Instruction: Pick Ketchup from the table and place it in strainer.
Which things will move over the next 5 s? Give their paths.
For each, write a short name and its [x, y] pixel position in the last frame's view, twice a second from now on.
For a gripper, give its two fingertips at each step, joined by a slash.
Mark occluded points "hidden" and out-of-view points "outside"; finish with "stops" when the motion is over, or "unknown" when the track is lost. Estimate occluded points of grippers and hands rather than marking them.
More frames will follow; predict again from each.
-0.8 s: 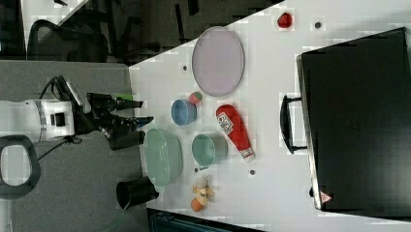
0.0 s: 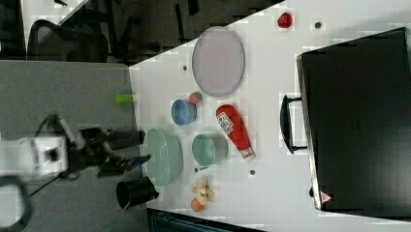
red ketchup bottle: [235, 131] [235, 131] [235, 131] [235, 131] [233, 130] [219, 131] [186, 138] [152, 144] [140, 149] [152, 153] [161, 156]
black robot gripper: [137, 135]/[151, 157] [167, 131]/[179, 146] [197, 127]/[207, 135] [224, 124]/[233, 125] [227, 128]/[240, 129] [217, 133]/[232, 133] [184, 140]/[199, 140] [151, 148]/[166, 146] [136, 154]/[151, 153] [140, 157]/[155, 158] [143, 156]/[159, 161]

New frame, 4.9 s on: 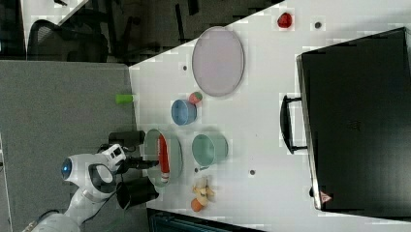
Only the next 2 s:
black robot gripper: [143, 160]/[159, 163] [143, 145]/[159, 156] [144, 130]/[159, 150] [145, 132]/[159, 161] [146, 137]/[159, 169]

